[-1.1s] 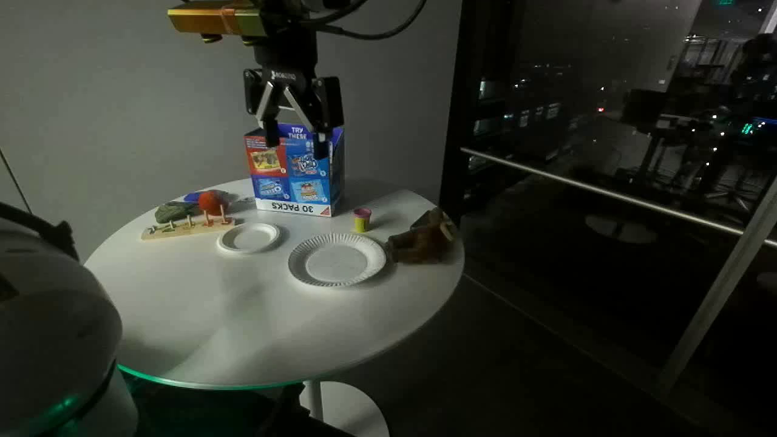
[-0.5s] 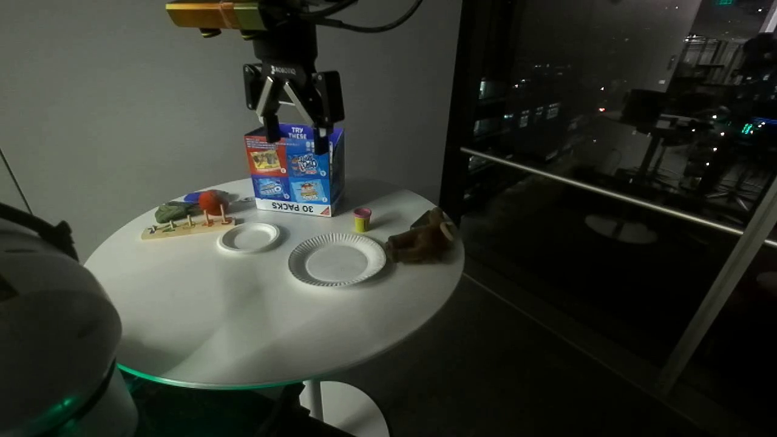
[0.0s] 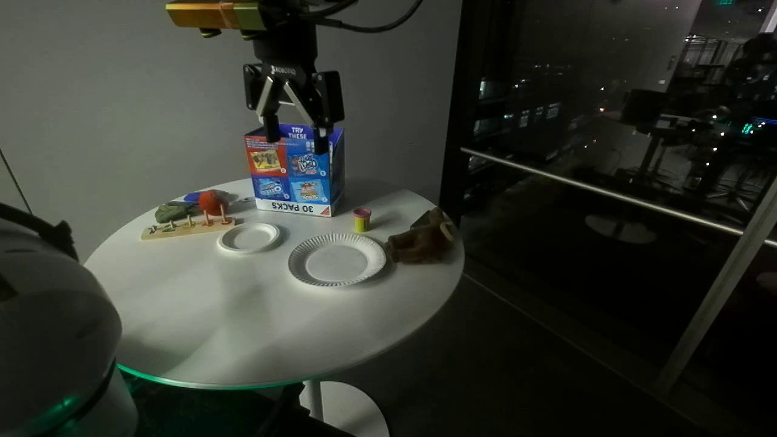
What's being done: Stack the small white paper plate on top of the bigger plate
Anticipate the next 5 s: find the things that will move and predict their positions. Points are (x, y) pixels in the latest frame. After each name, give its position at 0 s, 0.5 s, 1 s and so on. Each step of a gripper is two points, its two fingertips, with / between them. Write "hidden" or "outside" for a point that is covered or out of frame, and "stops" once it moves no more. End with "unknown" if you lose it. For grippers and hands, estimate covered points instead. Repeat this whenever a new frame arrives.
gripper: (325, 153)/(280, 143) (325, 156)/(280, 146) (296, 172)/(255, 161) (280, 190)/(240, 182) (280, 197)/(242, 190) (282, 211)/(245, 203) (285, 215)/(250, 207) (292, 232)/(259, 222) (292, 250)/(260, 240) (284, 250)/(267, 245) (278, 245)/(270, 243)

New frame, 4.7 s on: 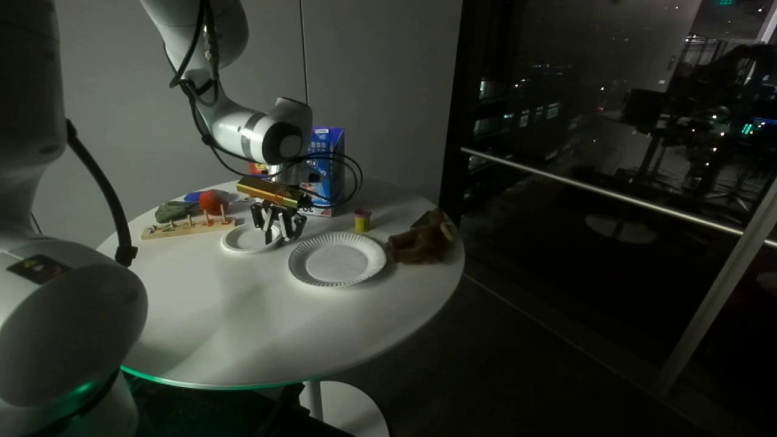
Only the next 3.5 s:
small white paper plate: (253, 238) (249, 234) (245, 218) (270, 223) (295, 227) (316, 236) (328, 252) (336, 260)
gripper: (280, 248)/(269, 245) (273, 238)/(269, 237) (266, 213)/(262, 211) (274, 211)/(271, 209) (299, 233)/(297, 230) (326, 235)/(324, 232) (331, 246)/(328, 236) (351, 252)/(340, 228)

